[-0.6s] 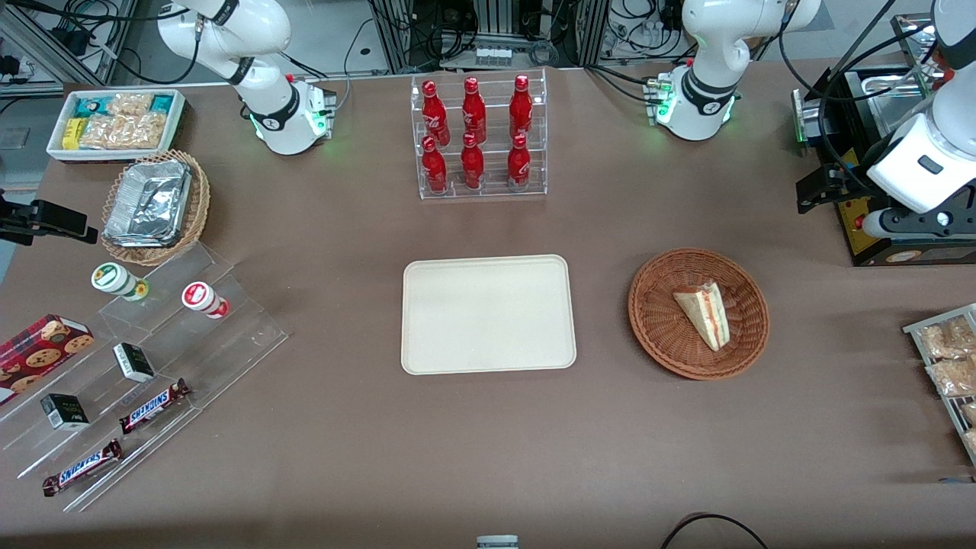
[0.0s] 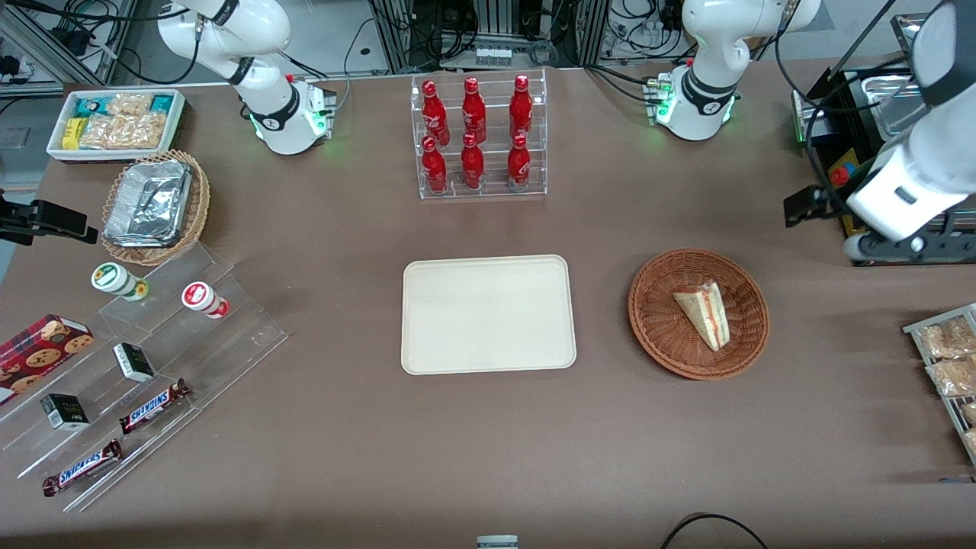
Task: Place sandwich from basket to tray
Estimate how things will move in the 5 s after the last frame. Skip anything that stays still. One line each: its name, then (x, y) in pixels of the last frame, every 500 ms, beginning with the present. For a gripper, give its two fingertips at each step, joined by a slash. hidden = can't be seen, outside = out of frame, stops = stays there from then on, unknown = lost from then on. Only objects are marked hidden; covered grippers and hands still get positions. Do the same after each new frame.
triangular sandwich: (703, 313) (703, 313) (703, 313) (703, 313) (703, 313) (703, 313) (703, 313) (688, 318) (608, 323) (534, 321) (491, 317)
gripper: (789, 221)/(851, 222) (750, 255)/(803, 257) (725, 272)/(772, 270) (714, 289)/(750, 270) (700, 301)/(731, 280) (689, 304)/(719, 284) (697, 306)/(709, 298) (693, 305)/(699, 301) (605, 302)/(611, 301) (526, 295)/(532, 293) (483, 294)/(490, 292)

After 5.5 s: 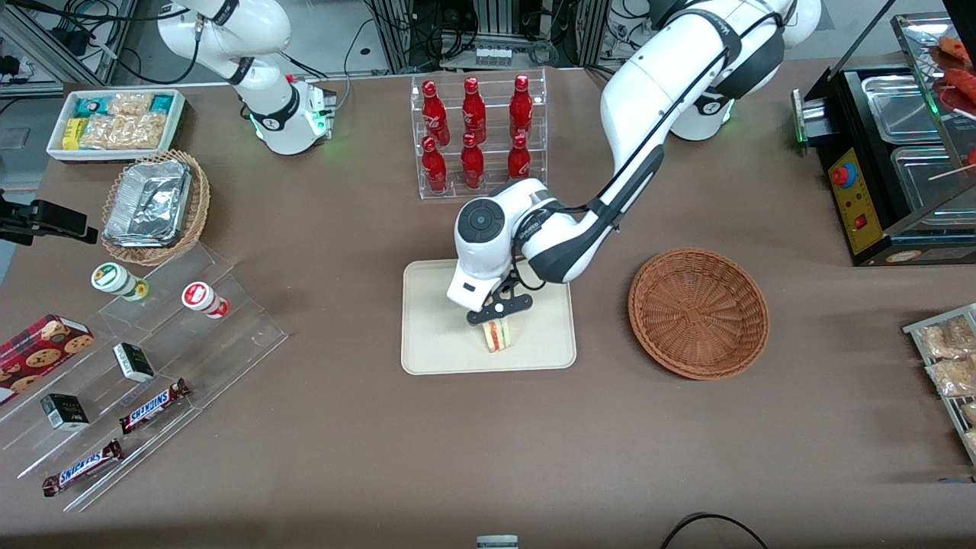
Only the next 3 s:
gripper: (486, 300)/(493, 298) (474, 306)/(497, 299) (470, 309)/(513, 295) (538, 322)/(587, 310) (644, 316)/(698, 313) (713, 268)/(771, 274) (793, 209)/(855, 214)

